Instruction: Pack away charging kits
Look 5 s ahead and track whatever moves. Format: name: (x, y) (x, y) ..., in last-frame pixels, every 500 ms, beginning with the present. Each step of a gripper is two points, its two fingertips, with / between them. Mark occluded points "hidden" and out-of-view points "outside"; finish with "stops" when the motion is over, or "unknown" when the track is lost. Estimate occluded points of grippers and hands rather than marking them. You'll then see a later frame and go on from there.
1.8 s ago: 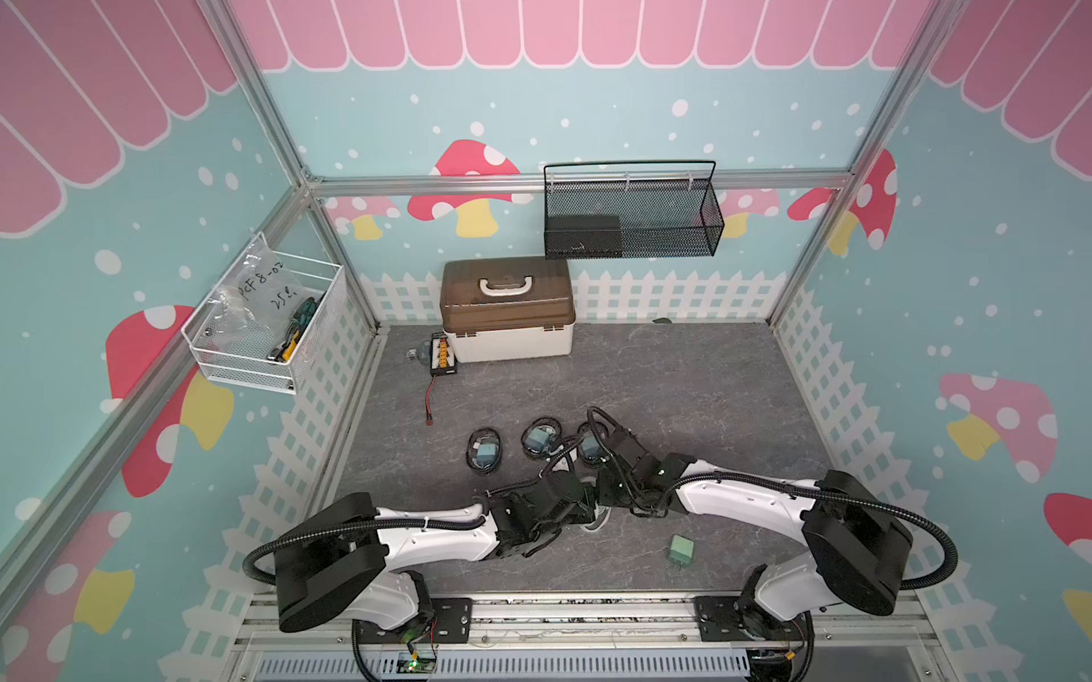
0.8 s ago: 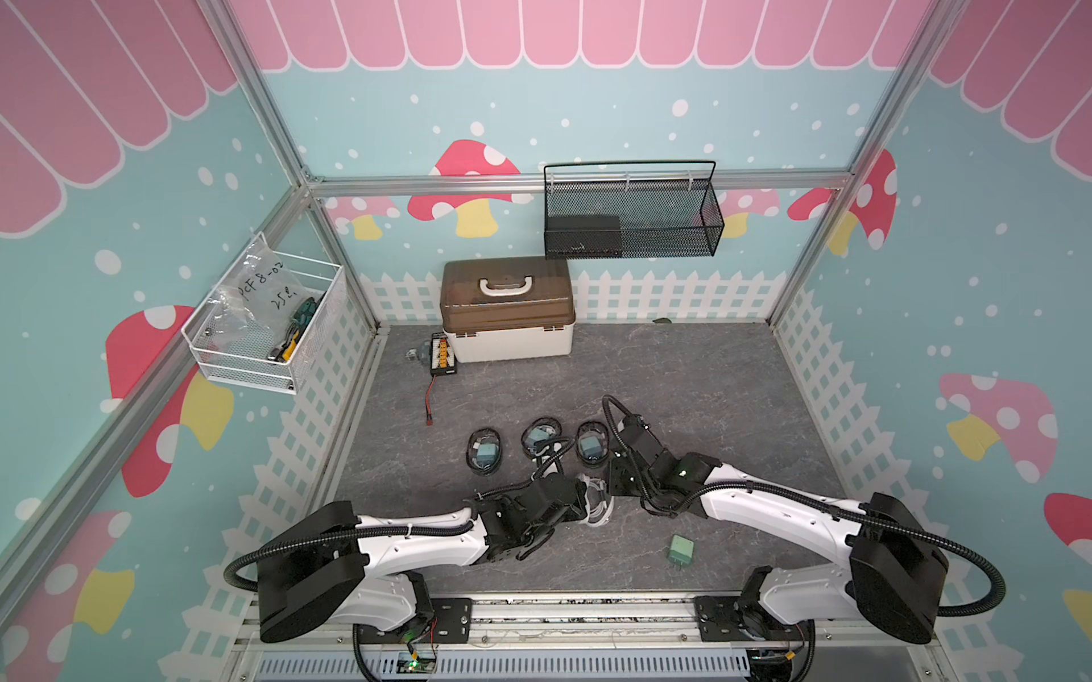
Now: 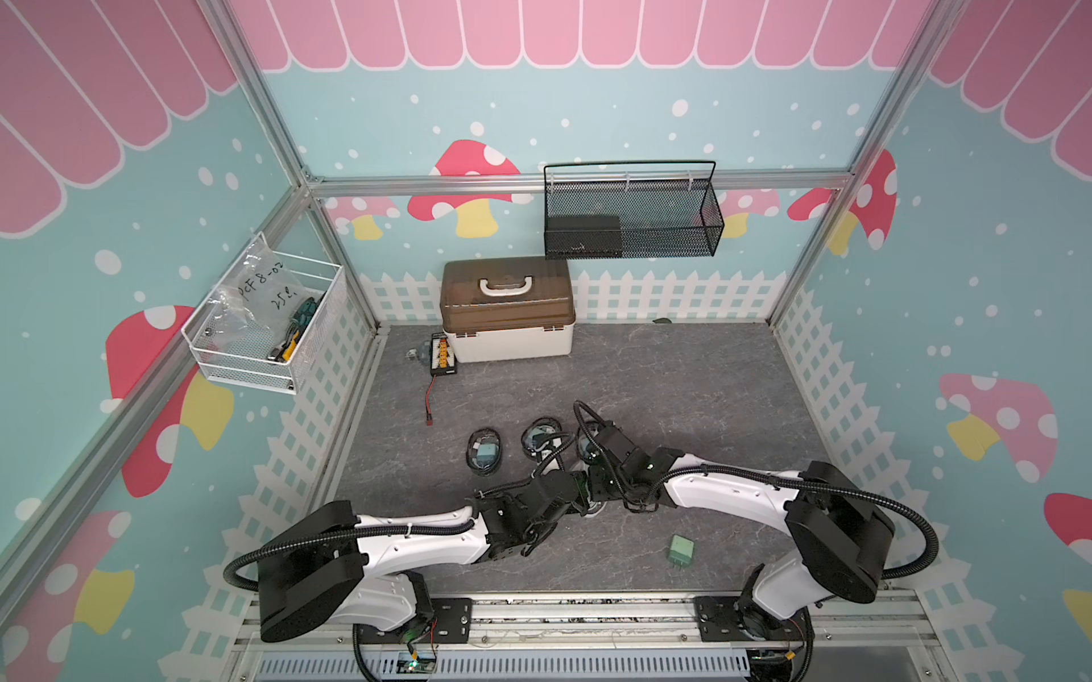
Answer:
clear oval pouch with white cable: (585, 493) (582, 491) (579, 489) (578, 489) (576, 488) (576, 491) (578, 493) (591, 504) (602, 514) stops
green charger block: (681, 551) (681, 551) (681, 551) (677, 552) (668, 554) hidden hidden hidden (606, 511) stops
left gripper: (578, 481)/(580, 501) (575, 480)/(579, 502) (572, 479)/(578, 503) (570, 478)/(577, 502) (568, 478)/(575, 502) (572, 481)/(578, 503) (576, 483)/(581, 504) (586, 491)/(590, 510) (594, 498)/(596, 518) (592, 500)/(593, 522) (589, 500)/(589, 523)
right gripper: (585, 483)/(589, 500) (623, 506)/(637, 521) (661, 529)/(684, 542) (661, 541)/(686, 552) (648, 546)/(676, 556) (642, 558)/(663, 570) (643, 569)/(657, 582) (631, 539)/(640, 557) (610, 507)/(614, 532) (600, 499)/(604, 527) (596, 497)/(601, 524)

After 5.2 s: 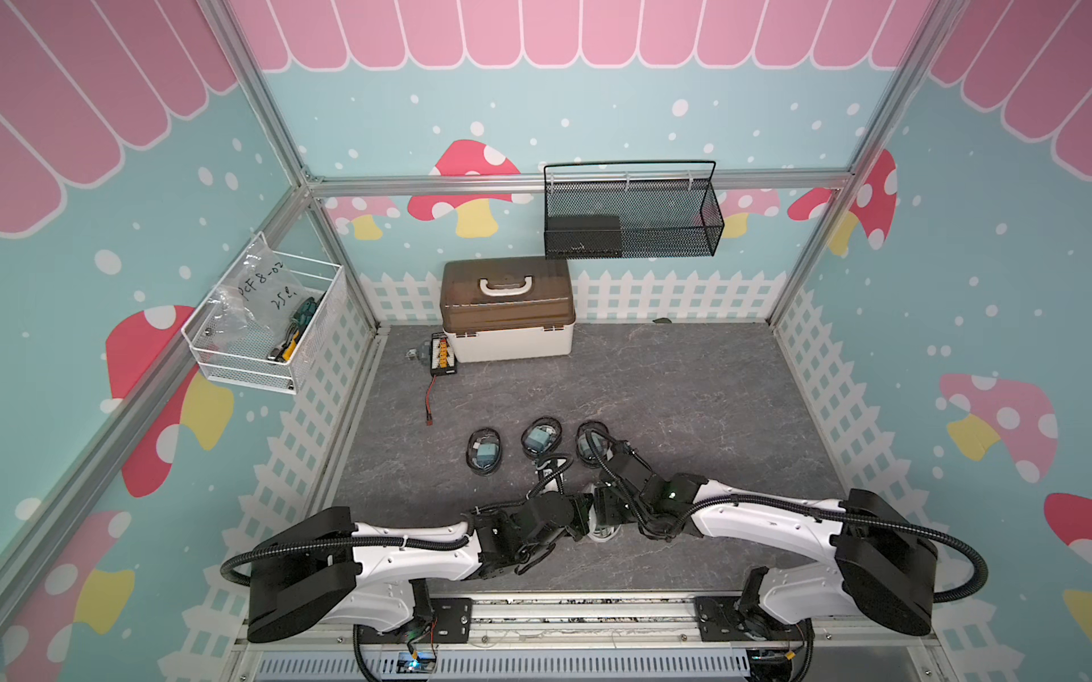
left gripper: (587, 500)/(587, 523) (581, 496)/(583, 520) (580, 496)/(584, 521) (590, 489)/(592, 515) (566, 484)/(564, 514) (550, 489)/(545, 519) (567, 492)/(562, 519) (582, 493)/(576, 516) (592, 492)/(583, 514) (598, 492)/(589, 512) (604, 491)/(595, 510)

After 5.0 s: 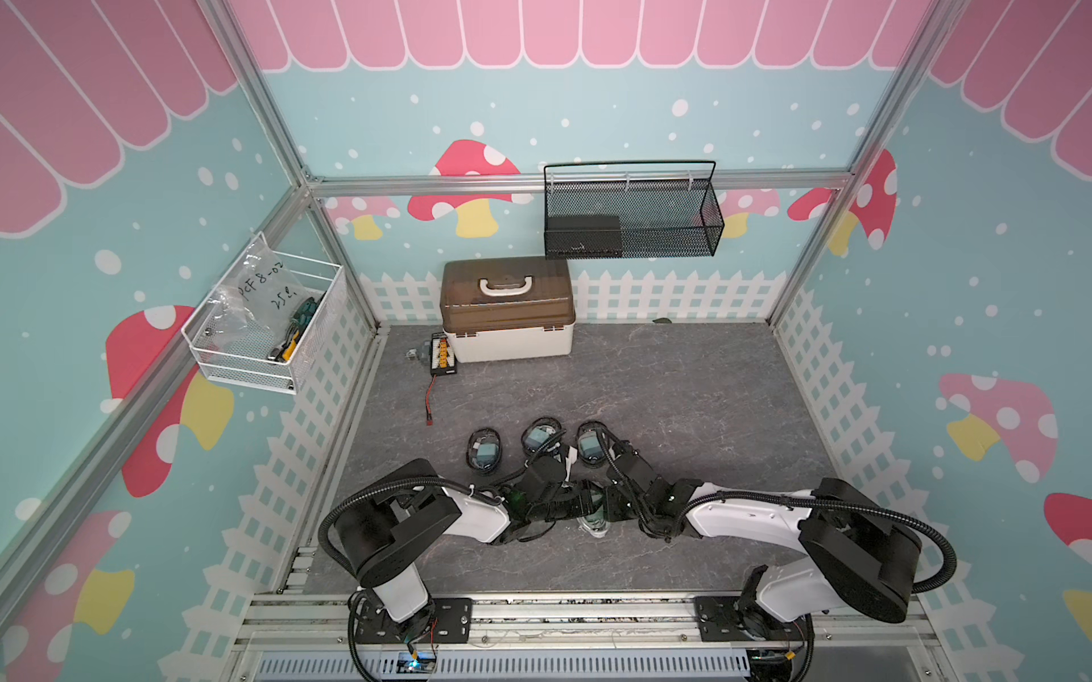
clear oval pouch with white cable: (592, 511) (594, 510) (597, 510) (581, 486) (558, 455) (534, 444) (537, 447) (587, 517) (609, 520) stops
green charger block: (594, 511) (595, 510) (599, 510) (581, 485) (556, 454) (534, 445) (536, 447) (589, 517) (611, 520) stops
left gripper: (604, 491)/(595, 510) (606, 493)/(595, 508) (609, 491)/(599, 508) (590, 465)/(584, 482) (565, 433)/(563, 450) (539, 422)/(538, 438) (541, 425)/(541, 442) (595, 496)/(589, 517) (618, 501)/(611, 520) (623, 498)/(615, 518) (626, 497)/(618, 517)
right gripper: (607, 494)/(607, 518) (614, 488)/(615, 515) (624, 488)/(630, 517) (615, 488)/(631, 520) (604, 488)/(630, 525) (609, 459)/(587, 486) (631, 430)/(606, 460) (628, 479)/(642, 517) (630, 493)/(645, 530) (642, 504)/(647, 538) (642, 514)/(647, 548)

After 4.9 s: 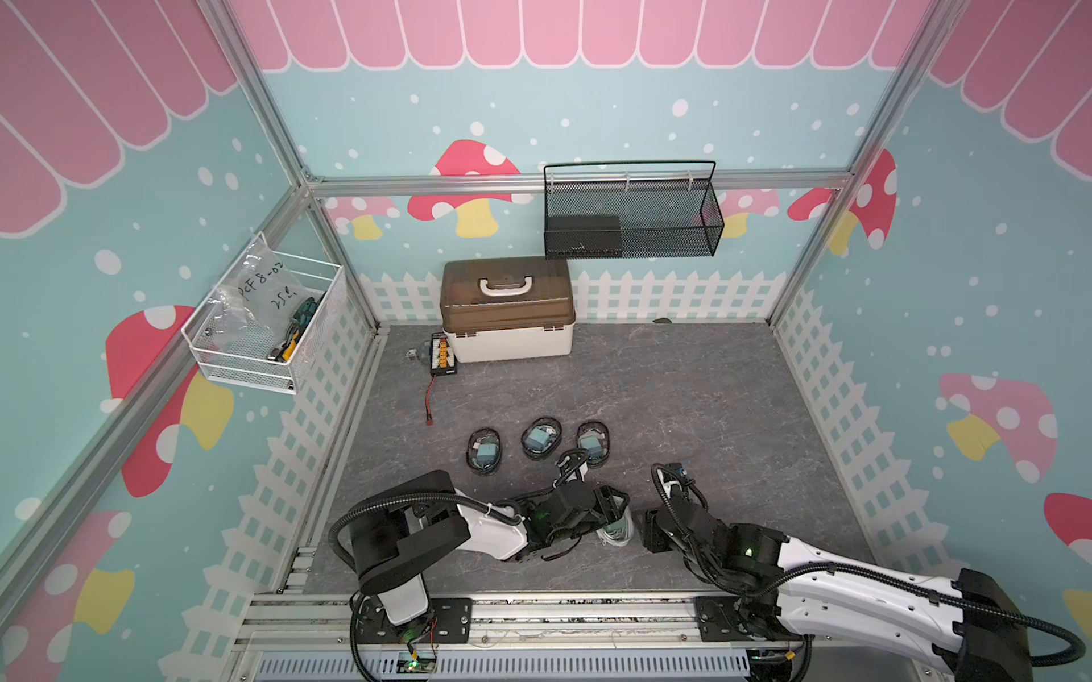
clear oval pouch with white cable: (614, 518) (616, 520) (618, 521) (617, 521) (602, 472) (571, 417) (554, 395) (565, 397) stops
green charger block: (614, 520) (618, 522) (620, 523) (618, 520) (603, 471) (571, 419) (553, 399) (567, 403) (572, 405) (562, 402) (563, 401)
left gripper: (626, 496)/(618, 517) (626, 501)/(618, 520) (627, 505)/(618, 522) (626, 506)/(614, 522) (610, 457)/(603, 475) (580, 401)/(578, 417) (564, 378)/(564, 392) (576, 382)/(576, 395) (582, 384)/(582, 396) (572, 378)/(571, 392) (575, 376)/(573, 389)
right gripper: (643, 513)/(648, 547) (636, 518)/(642, 549) (633, 520)/(637, 547) (630, 510)/(640, 540) (632, 477)/(623, 501) (603, 458)/(582, 481) (574, 453)/(557, 481) (577, 447)/(563, 473) (575, 442)/(565, 467) (566, 436)/(555, 463) (556, 426)/(549, 447)

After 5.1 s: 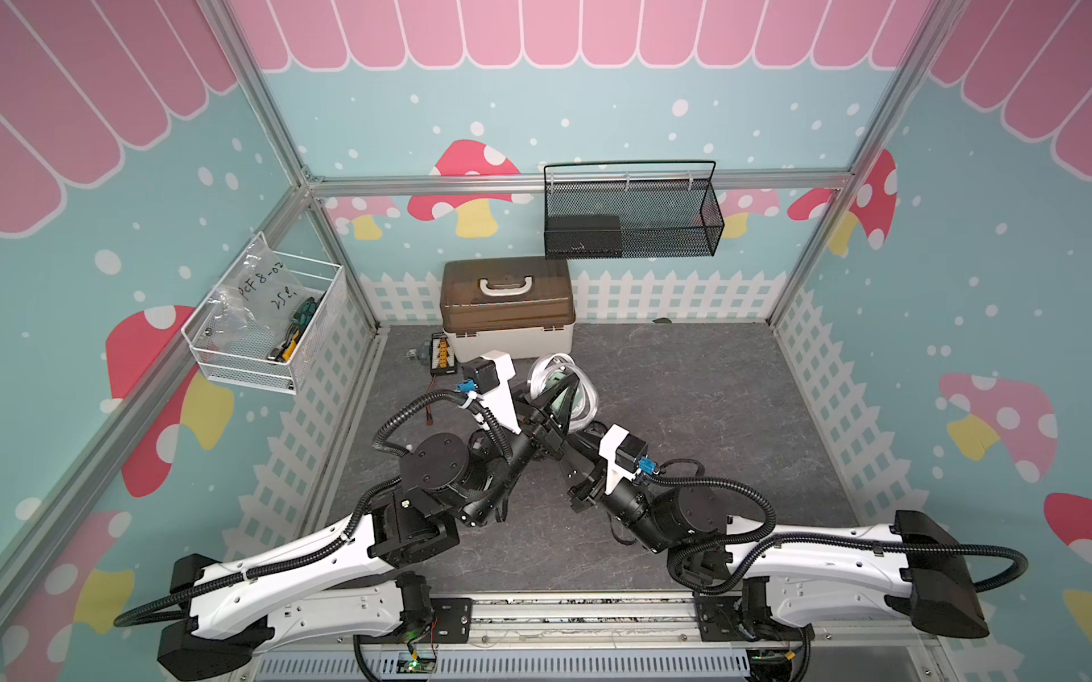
clear oval pouch with white cable: (563, 394) (562, 394) (558, 397) (558, 413) (566, 428) (581, 441) (588, 442) (594, 428) (596, 414) (588, 410) (574, 404)
green charger block: (563, 401) (561, 401) (556, 404) (553, 418) (563, 432) (579, 446) (589, 447) (596, 432) (598, 420) (584, 417) (571, 412)
left gripper: (575, 375)/(573, 389) (571, 375)/(571, 389) (566, 381)/(568, 393) (567, 399)/(568, 411) (579, 416)/(579, 428) (597, 432)/(594, 445) (607, 436)/(603, 450) (615, 439)/(609, 452) (613, 422)/(609, 438) (600, 397)/(600, 410) (591, 394)/(589, 407)
right gripper: (555, 425)/(548, 443) (556, 427)/(550, 443) (573, 428)/(567, 444) (592, 426)/(587, 440) (593, 420)/(592, 434) (598, 411)/(602, 425) (605, 408)/(609, 422) (618, 398)/(620, 413) (625, 392)/(622, 415) (620, 389)/(617, 414) (608, 383)/(605, 401)

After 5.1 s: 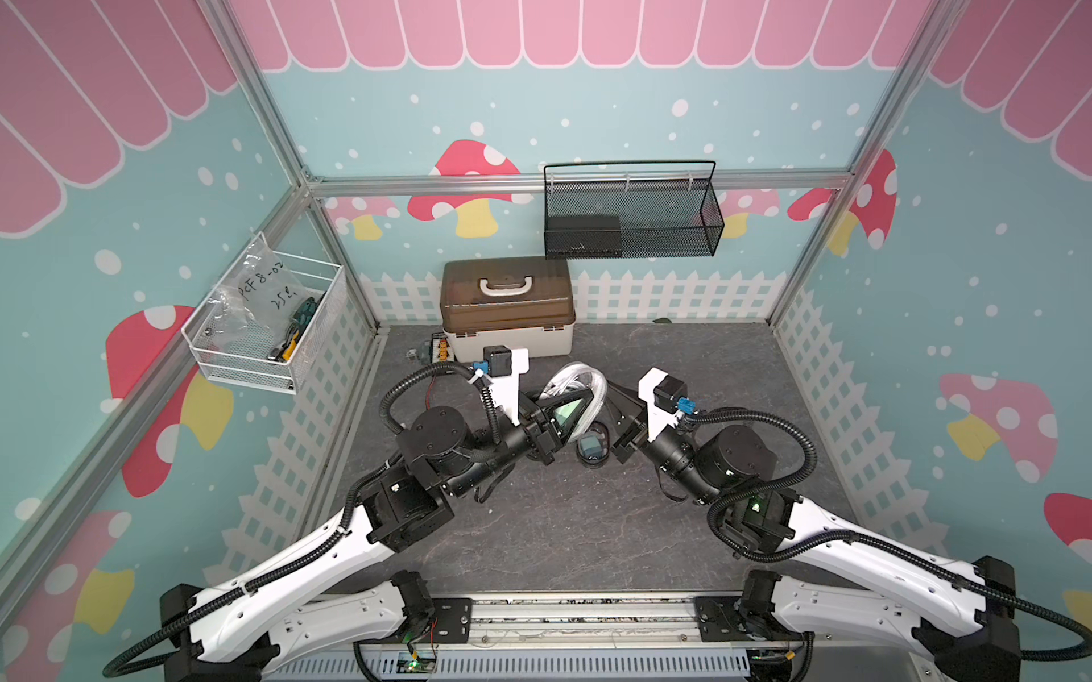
clear oval pouch with white cable: (572, 402) (576, 416) (580, 430) (578, 439) (583, 451) (613, 472) (642, 471) (629, 478) (619, 484) stops
green charger block: (568, 411) (573, 423) (578, 435) hidden hidden hidden hidden hidden (619, 486) stops
left gripper: (589, 394)/(587, 406) (593, 409)/(590, 422) (597, 425)/(592, 438) (593, 436)/(588, 451) (596, 448)/(591, 465) (625, 465)/(618, 483) (655, 462)/(650, 481) (600, 443)/(603, 464) (514, 429)/(528, 453) (417, 422)/(443, 440) (430, 409)/(450, 411)
right gripper: (606, 382)/(602, 399) (602, 393)/(601, 408) (599, 404)/(601, 418) (594, 406)/(595, 422) (606, 407)/(606, 429) (684, 406)/(686, 442) (691, 418)/(689, 443) (704, 419)/(701, 442) stops

